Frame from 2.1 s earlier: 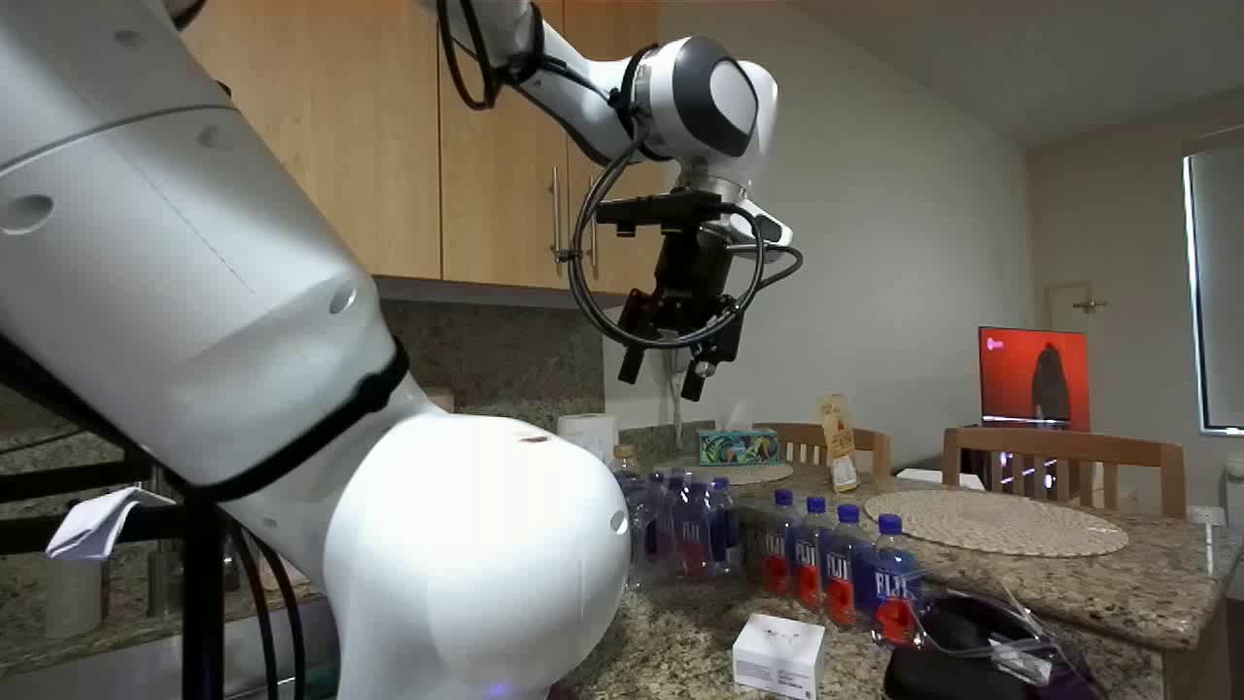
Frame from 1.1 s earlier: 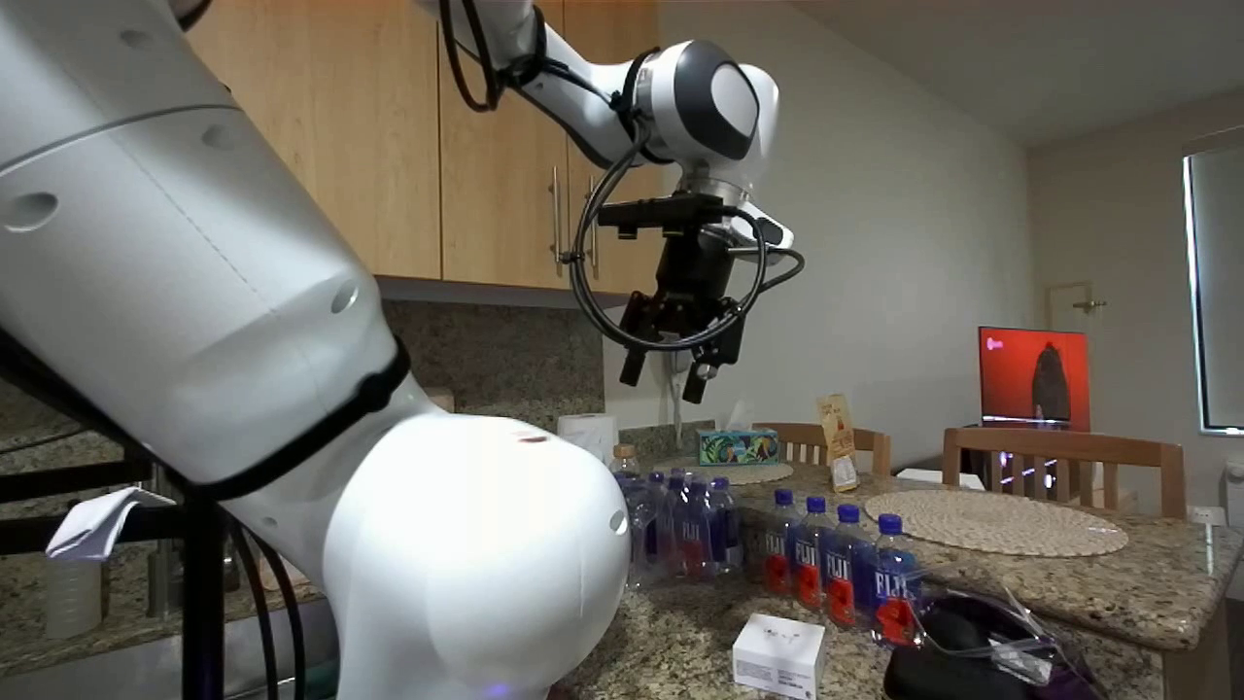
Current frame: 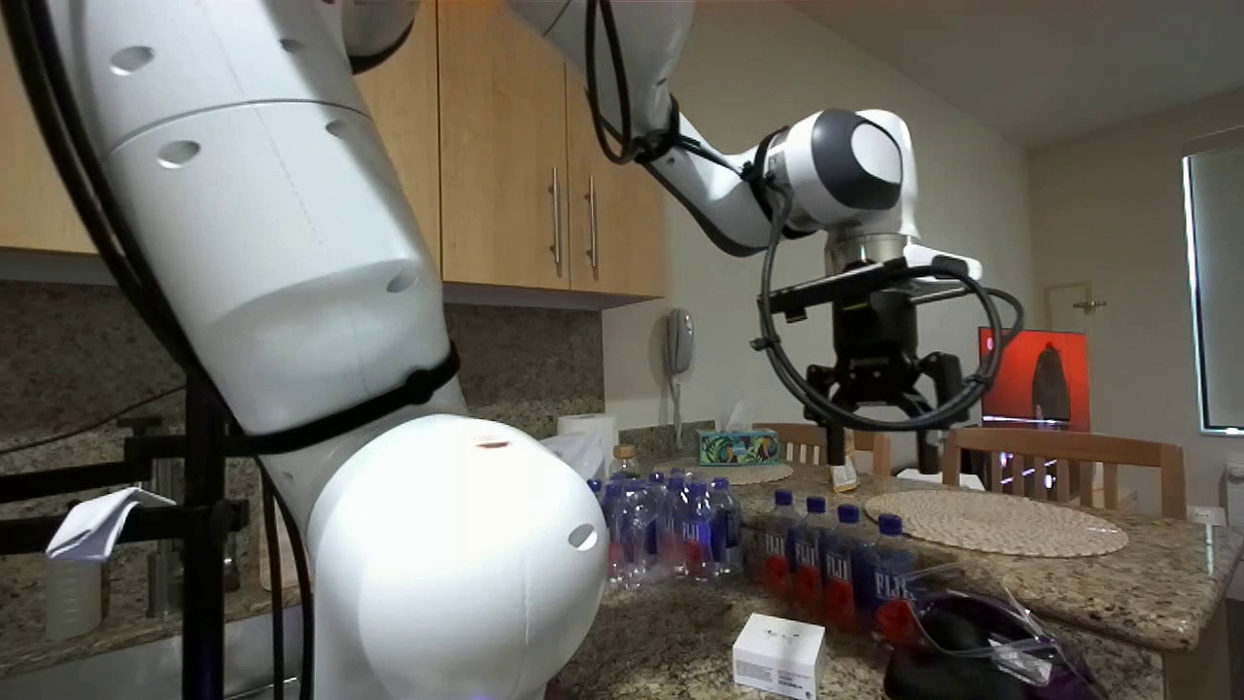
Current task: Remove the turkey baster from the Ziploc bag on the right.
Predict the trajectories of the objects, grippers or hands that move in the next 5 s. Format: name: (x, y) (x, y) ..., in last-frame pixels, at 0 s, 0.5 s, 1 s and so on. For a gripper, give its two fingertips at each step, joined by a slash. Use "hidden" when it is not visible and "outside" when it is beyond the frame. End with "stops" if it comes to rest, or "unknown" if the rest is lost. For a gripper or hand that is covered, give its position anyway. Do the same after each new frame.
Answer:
gripper: (927, 473)/(842, 466) (999, 548)/(904, 533) (979, 553)/(896, 534) (860, 614)/(816, 574) (867, 646)/(850, 587) (853, 575)/(856, 516) (937, 496)/(940, 431) (1023, 436)/(1029, 368) (932, 478)/(941, 429) (902, 555)/(924, 500) (934, 563)/(958, 508)

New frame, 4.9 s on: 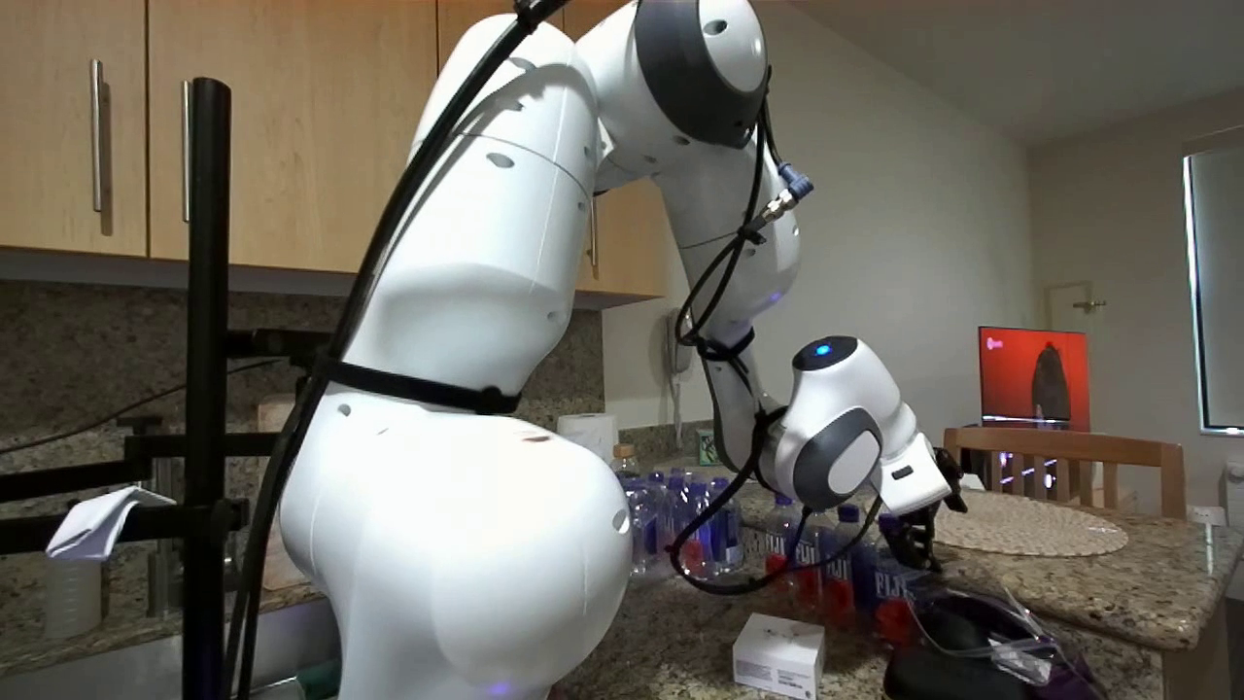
gripper: (934, 566)/(957, 512) (905, 561)/(927, 509) (895, 544)/(920, 493) (897, 549)/(928, 498) (914, 579)/(951, 526) (952, 609)/(974, 579) (948, 616)/(974, 575) (934, 625)/(962, 573) (934, 631)/(960, 578) (954, 634)/(980, 582) (953, 646)/(973, 598)

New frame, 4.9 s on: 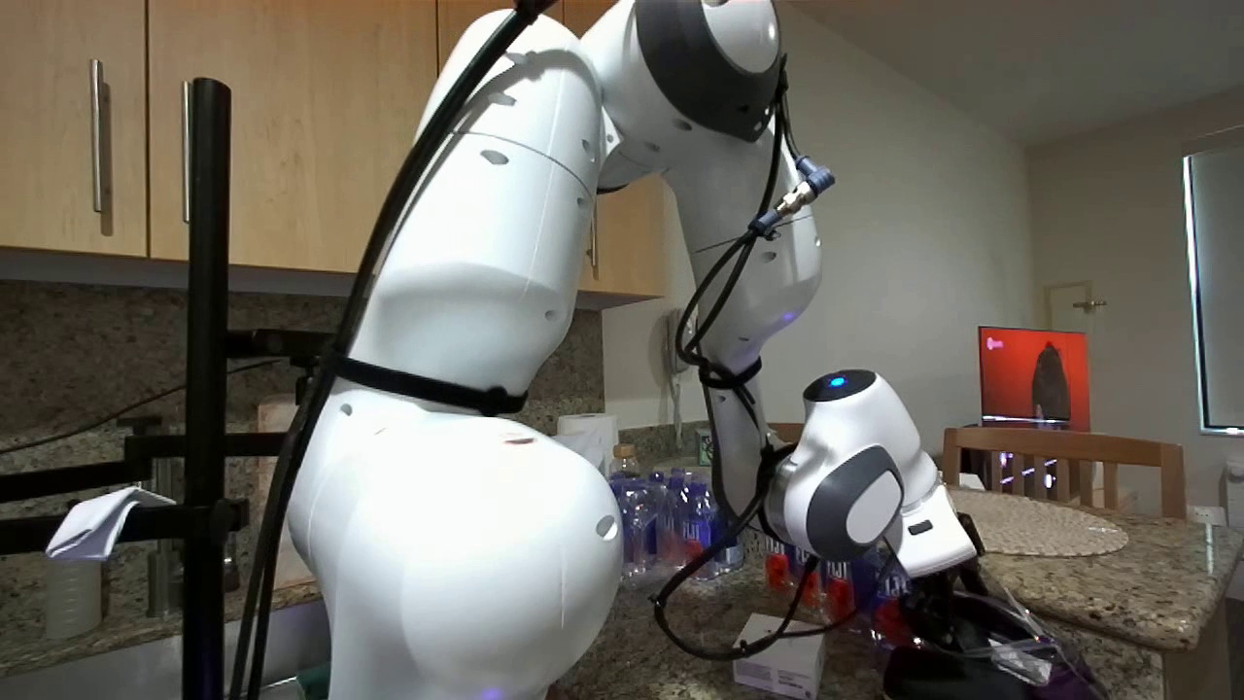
black turkey baster bulb: (952, 630) (955, 631) (956, 632) (959, 635) (961, 637) (960, 636) (952, 624) (911, 603) (935, 611) (953, 615) (854, 570)
clear Ziploc bag: (1001, 642) (1001, 642) (1001, 642) (1004, 645) (1009, 648) (1010, 648) (997, 642) (961, 627) (976, 634) (1002, 643) (985, 638)
Fiji water bottle: (892, 585) (892, 585) (892, 585) (892, 585) (892, 585) (891, 585) (884, 583) (857, 576) stops
Fiji water bottle: (848, 570) (848, 570) (848, 570) (848, 570) (848, 570) (847, 569) (842, 568) (820, 560) stops
gripper: (954, 644)/(976, 594) (951, 641)/(967, 601) (943, 644)/(957, 606) (954, 658)/(972, 616) (968, 661)/(978, 638) (972, 656)/(974, 651) (954, 625)/(955, 620) (903, 589)/(904, 584) (931, 605)/(932, 600) (967, 612)/(968, 607) (853, 570)/(853, 565)

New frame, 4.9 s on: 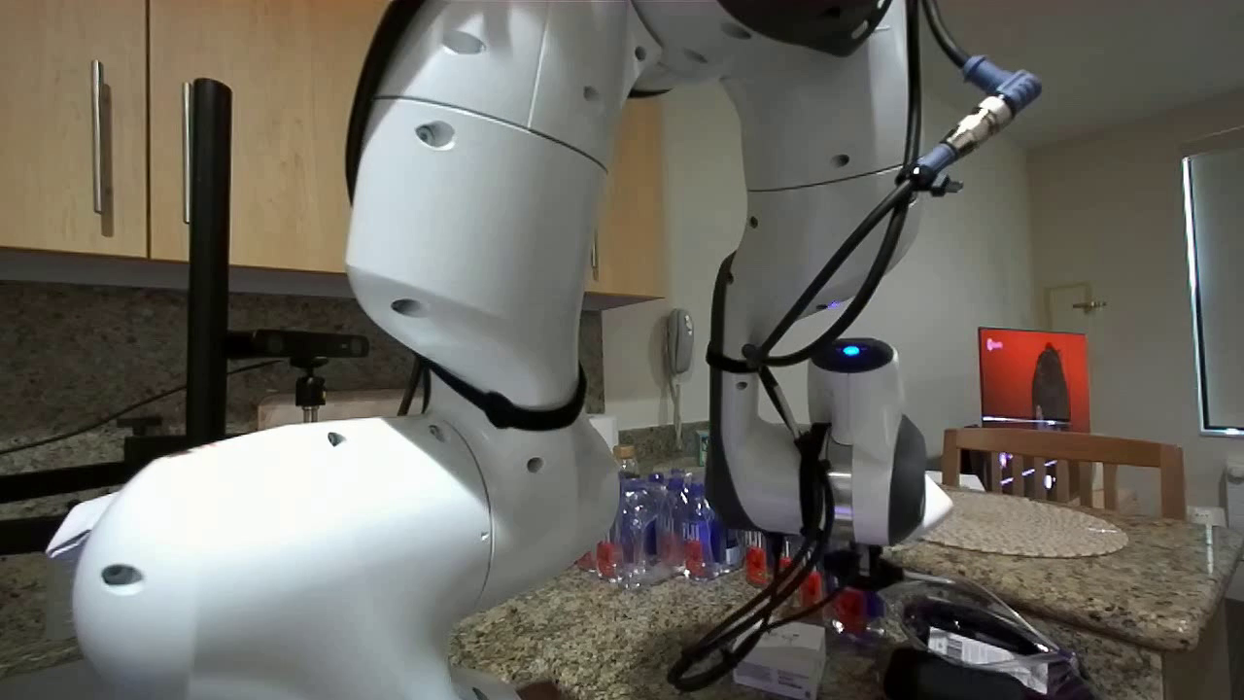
black turkey baster bulb: (865, 572) (783, 561) (700, 498) (669, 526) (642, 560) (624, 578) (630, 578) (652, 579) (665, 591) (674, 611) (676, 618)
gripper: (872, 572)/(872, 567) (786, 565)/(787, 561) (710, 500)/(711, 498) (660, 510)/(661, 509) (652, 564)/(652, 561) (632, 578)/(632, 576) (634, 579)/(634, 576) (663, 579)/(663, 577) (668, 588)/(666, 575) (663, 598)/(656, 569) (662, 596)/(655, 563)

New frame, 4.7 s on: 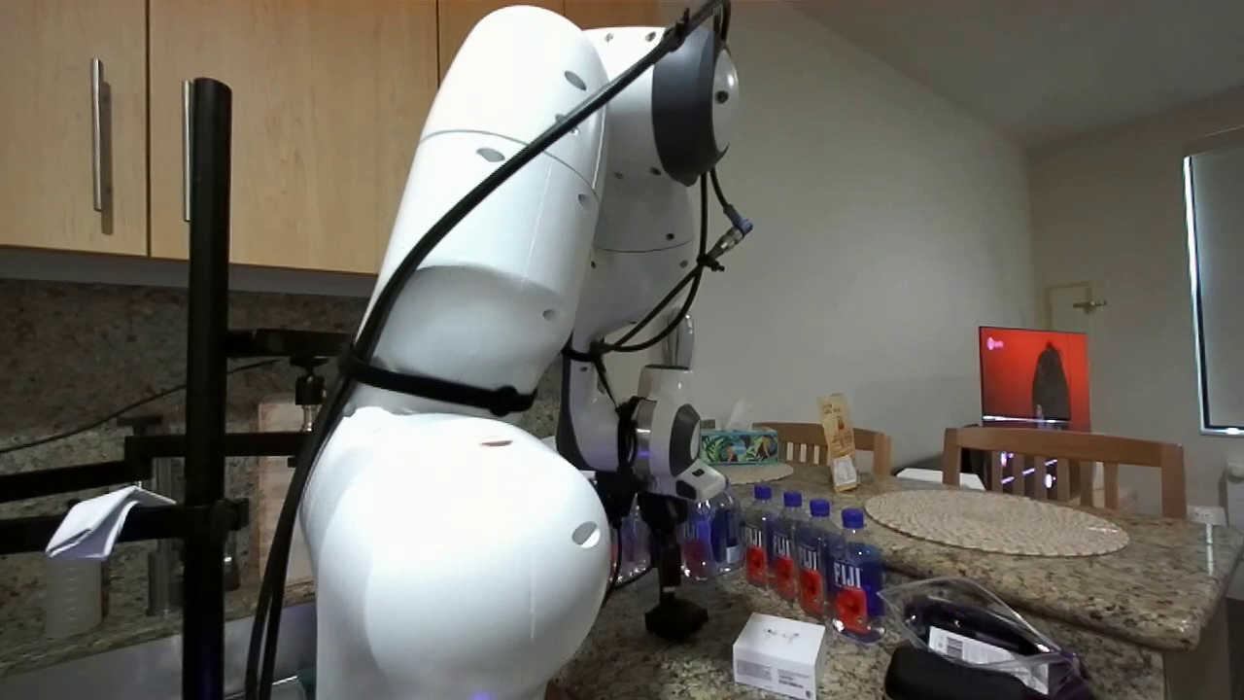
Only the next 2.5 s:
gripper: (667, 602)/(658, 569) (658, 587)/(651, 554) (629, 578)/(627, 561) (672, 525)/(650, 526) (723, 512)/(677, 517) (745, 516)/(688, 513)

